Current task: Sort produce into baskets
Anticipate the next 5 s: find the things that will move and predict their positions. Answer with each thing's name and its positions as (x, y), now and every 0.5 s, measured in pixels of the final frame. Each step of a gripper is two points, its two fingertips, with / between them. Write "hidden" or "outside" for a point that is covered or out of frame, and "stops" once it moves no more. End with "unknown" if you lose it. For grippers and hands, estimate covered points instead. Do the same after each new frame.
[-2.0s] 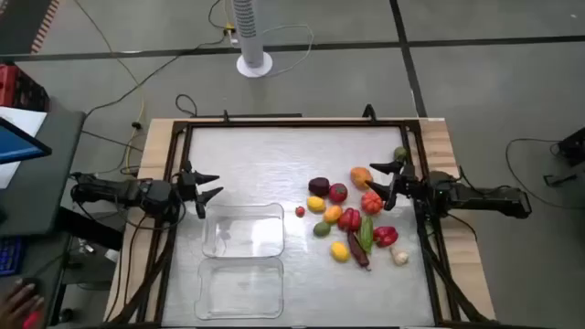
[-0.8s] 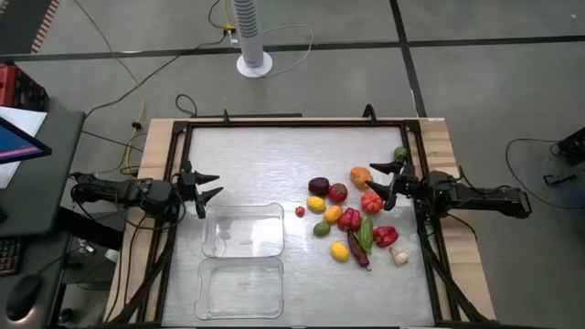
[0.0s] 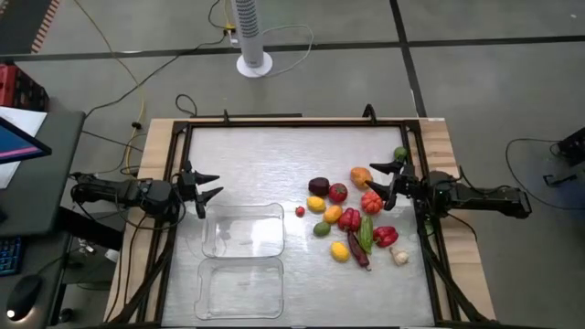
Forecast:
robot's left gripper: (220, 178)/(223, 188) (220, 178)/(223, 188) (220, 178)/(223, 188) (220, 179)/(223, 186) (222, 173)/(225, 182) (248, 170)/(251, 180) (278, 165)/(280, 176) (300, 163)/(302, 173) (316, 169)/(318, 185) (319, 173)/(320, 192) (316, 177)/(317, 193)
robot's right gripper: (365, 181)/(370, 165) (365, 181)/(370, 165) (365, 181)/(370, 165) (365, 181)/(370, 165) (368, 176)/(372, 161) (369, 171)/(373, 158) (355, 178)/(362, 165) (342, 189)/(349, 173) (343, 193)/(350, 176) stops

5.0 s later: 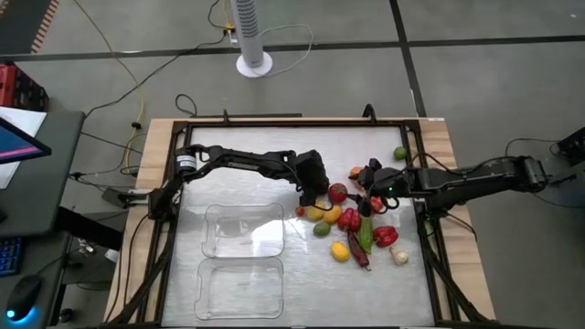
dark red apple: (319, 187) (297, 202) (274, 216) (262, 224) (266, 240) (269, 247) stops
small strawberry: (300, 211) (300, 211) (300, 211) (300, 211) (300, 211) (300, 211) (300, 211) (296, 210) (273, 223) (250, 222) (245, 221)
robot's left gripper: (316, 177)/(317, 193) (312, 166)/(313, 179) (275, 203)/(276, 219) (256, 212)/(262, 231) (261, 200)/(268, 222) (263, 202)/(270, 225) (263, 205)/(270, 228) (257, 188)/(266, 212) (252, 174)/(259, 199) (256, 179)/(262, 204) (265, 182)/(271, 206)
robot's right gripper: (343, 195)/(349, 177) (342, 193)/(347, 176) (334, 194)/(338, 175) (323, 198)/(324, 180) (307, 222)/(305, 203) (300, 217)/(299, 201) (298, 212)/(298, 205) (292, 216)/(291, 207) (271, 231)/(268, 219) (283, 227)/(280, 211) (317, 215)/(316, 200)

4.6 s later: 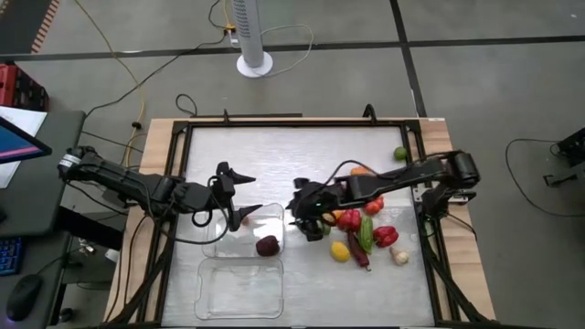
yellow lemon: (316, 212) (317, 212) (318, 211) (301, 214) (284, 217) (272, 225) (239, 237) (224, 248) stops
green avocado: (322, 228) (322, 228) (322, 228) (321, 226) (320, 224) (320, 223) (320, 223) (320, 222) (305, 216) (277, 214) (269, 222)
robot's left gripper: (256, 180)/(262, 204) (266, 181)/(272, 206) (266, 184)/(270, 209) (258, 182)/(262, 208) (247, 182)/(251, 209) stops
robot's right gripper: (291, 223)/(288, 207) (319, 217)/(317, 200) (320, 218)/(315, 197) (312, 212)/(309, 197) (282, 227)/(277, 209) (277, 228)/(271, 205) (316, 227)/(313, 207) (320, 226)/(317, 210) (309, 214)/(307, 204) (277, 236)/(272, 220) (313, 215)/(312, 194)

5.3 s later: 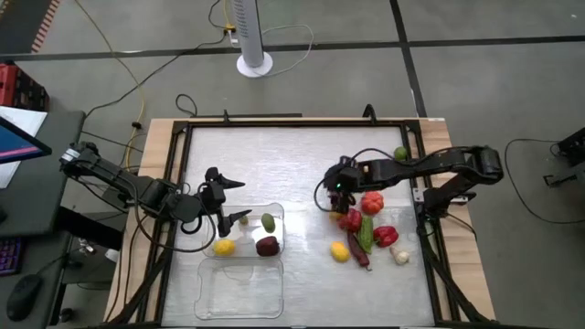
red tomato: (338, 193) (318, 200) (297, 207) (275, 215) (252, 222) (229, 229) (224, 230) stops
yellow-orange mango: (340, 211) (341, 213) (342, 215) (342, 215) (343, 215) (344, 215) (318, 208) (276, 221) (262, 227) (256, 230) (250, 233)
red bell pepper: (350, 220) (351, 222) (352, 223) (355, 223) (358, 222) stops
robot's right gripper: (329, 197)/(333, 177) (331, 199)/(336, 180) (298, 205)/(299, 184) (272, 236)/(266, 210) (311, 226)/(311, 203) (339, 223)/(339, 201) (321, 215)/(320, 197) (278, 224)/(274, 198) (307, 225)/(305, 202) (334, 254)/(332, 231) (341, 258)/(338, 237)

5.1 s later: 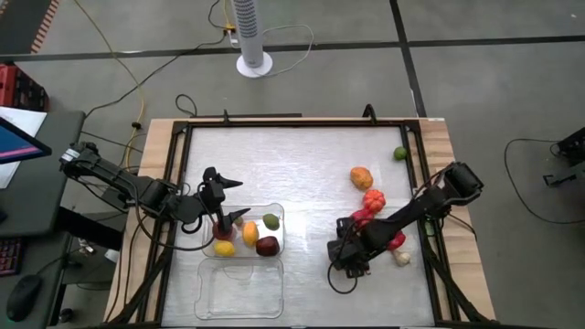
yellow lemon: hidden (303, 230) (271, 224) (265, 227) stops
red bell pepper: (362, 220) (362, 220) (362, 220) (362, 220) (362, 220) (362, 220) hidden (341, 224) (289, 258) (271, 280) (260, 292)
robot's right gripper: (341, 256)/(338, 237) (300, 238)/(297, 218) (274, 236)/(269, 213) (316, 235)/(313, 211) (359, 245)/(359, 222) (358, 236)/(355, 212) (367, 228)/(360, 206) (347, 226)/(341, 208) (292, 267)/(281, 243) (280, 293)/(263, 269) (321, 260)/(317, 237)

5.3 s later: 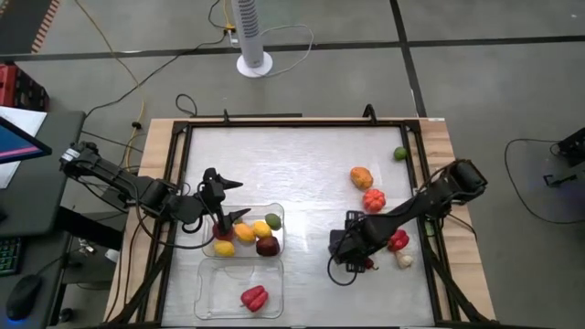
dark red chili pepper: (358, 257) (359, 256) (356, 251) (317, 253) (287, 269) (267, 285) (270, 291) stops
green cucumber: hidden hidden (375, 223) (375, 221) (375, 220) (375, 220) (375, 220) hidden hidden hidden (312, 258)
robot's right gripper: (347, 254)/(347, 234) (345, 257)/(347, 239) (345, 248)/(345, 242) (310, 254)/(309, 248) (272, 281)/(268, 273) (259, 293)/(252, 281) (302, 253)/(296, 231) (359, 233)/(356, 212) (374, 232)/(368, 211) (361, 228)/(358, 216) (296, 277)/(288, 259)

